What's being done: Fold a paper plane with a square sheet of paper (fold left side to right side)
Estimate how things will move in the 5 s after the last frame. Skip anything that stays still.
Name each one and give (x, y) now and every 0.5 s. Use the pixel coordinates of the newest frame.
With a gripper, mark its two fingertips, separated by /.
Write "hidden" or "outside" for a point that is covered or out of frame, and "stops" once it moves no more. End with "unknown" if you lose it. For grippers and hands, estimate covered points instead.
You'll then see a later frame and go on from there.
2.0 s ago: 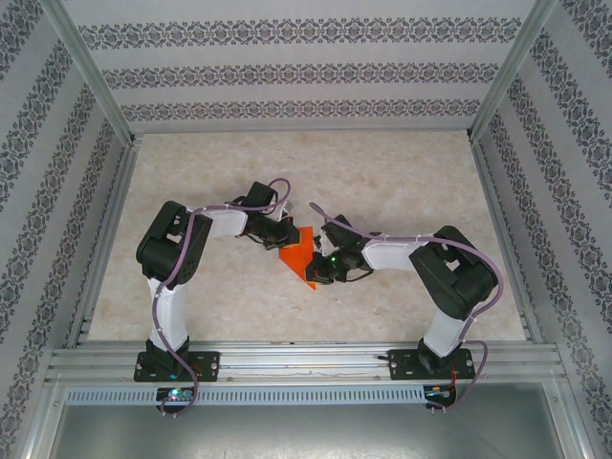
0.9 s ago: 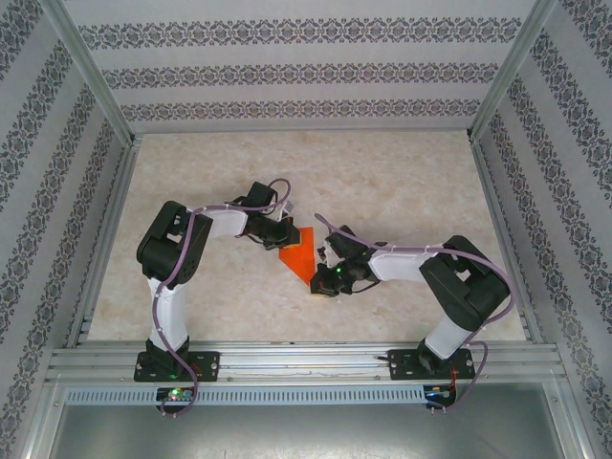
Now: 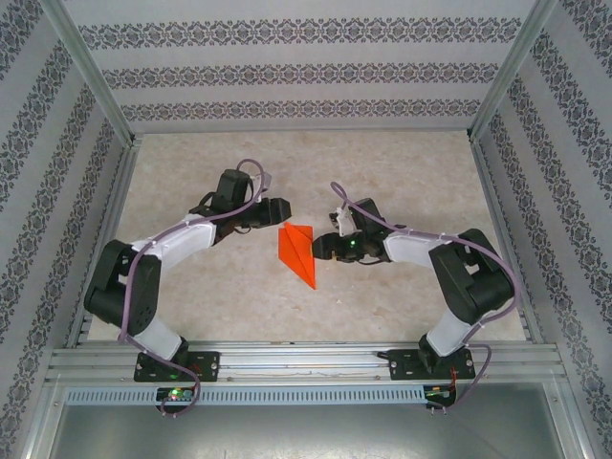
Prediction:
orange folded paper: (299, 251) (299, 251) (308, 223) (310, 198) (300, 189) (293, 191) stops
robot's left gripper: (281, 214)/(292, 212) (264, 222)/(276, 218) (255, 209)/(271, 205) (263, 195)/(275, 196) (283, 192)/(288, 195) (286, 192)/(290, 194) (288, 191)/(288, 192) (288, 187)/(288, 187) stops
robot's right gripper: (311, 253)/(324, 255) (303, 246)/(310, 247) (308, 230)/(308, 230) (319, 196)/(319, 196) (313, 189)/(313, 189) (304, 195)/(304, 195) (301, 196)/(301, 196) (315, 191)/(320, 185) (304, 219)/(312, 215) (297, 208)/(301, 205) (298, 205)/(300, 204)

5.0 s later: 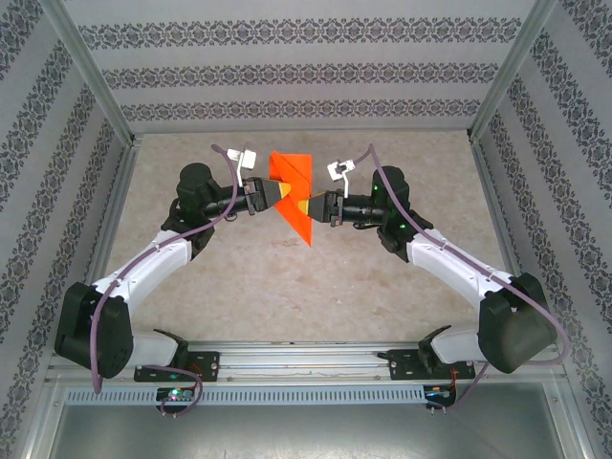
orange folded paper: (295, 191) (297, 193) (307, 201) (313, 221) (311, 232) (310, 237) (310, 241) (310, 241) (310, 241) (307, 242) (307, 251)
robot's left gripper: (290, 187)/(291, 187) (268, 184)/(278, 188) (208, 192)/(229, 191) (180, 198)/(203, 193) (183, 199)/(206, 194) (193, 197)/(219, 192) (214, 203)/(240, 198) (258, 233)/(276, 226) (285, 236)/(295, 230) (295, 230)/(295, 230) (296, 231)/(296, 231)
robot's right gripper: (298, 205)/(300, 204) (303, 208)/(303, 208) (309, 206)/(309, 206) (320, 224)/(320, 224) (318, 240)/(320, 238) (307, 255)/(319, 245) (310, 246)/(333, 236) (330, 229)/(359, 234) (341, 222)/(365, 233) (348, 222)/(365, 230) (326, 239)/(340, 243)

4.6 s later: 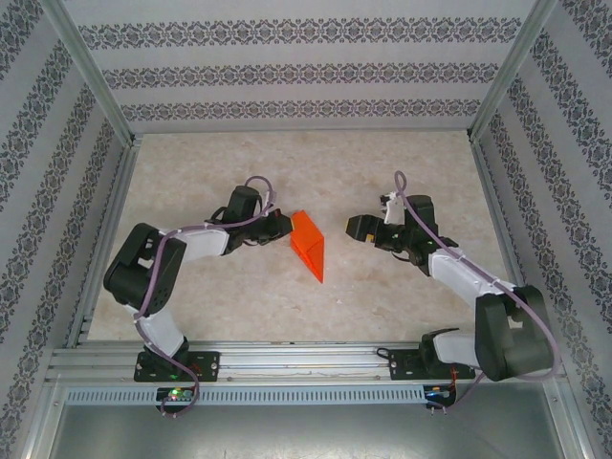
orange folded paper: (307, 242) (308, 253) (306, 259) (300, 258) (300, 254) (318, 242) (318, 245) (316, 245) (315, 245) (315, 246) (318, 249)
robot's left gripper: (294, 228)/(294, 228) (297, 234)/(297, 234) (296, 243)/(296, 243) (295, 244)/(297, 244) (276, 238)/(288, 240) (283, 248)/(296, 260) (320, 260)/(332, 278) (310, 259)/(319, 275) (309, 260)/(314, 269) (309, 264)/(310, 267) (313, 274)/(313, 275)
robot's right gripper: (345, 226)/(361, 233) (318, 242)/(330, 244) (312, 235)/(317, 235) (315, 234)/(315, 234) (319, 234)/(319, 234) (337, 221)/(337, 221) (339, 228)/(339, 228) (339, 229)/(339, 229) (339, 229)/(339, 229) (339, 229)/(339, 229) (359, 220)/(367, 225)

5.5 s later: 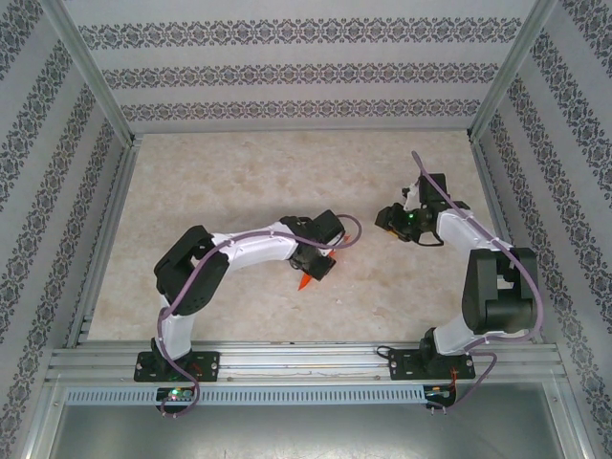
robot's left gripper: (318, 271)/(319, 271) (320, 268)/(321, 268) (325, 261)/(326, 261) (326, 255)/(326, 255) (326, 253)/(327, 253) (327, 254)/(327, 254) (327, 255)/(327, 255) (327, 255)/(327, 255) (322, 256)/(327, 253) (317, 251)/(323, 247) (320, 248)/(321, 247)
robot's right gripper: (377, 224)/(386, 230) (365, 231)/(375, 236) (352, 241)/(362, 246) (334, 239)/(343, 244) (329, 237)/(338, 243) (328, 235)/(336, 240) (326, 234)/(333, 239) stops

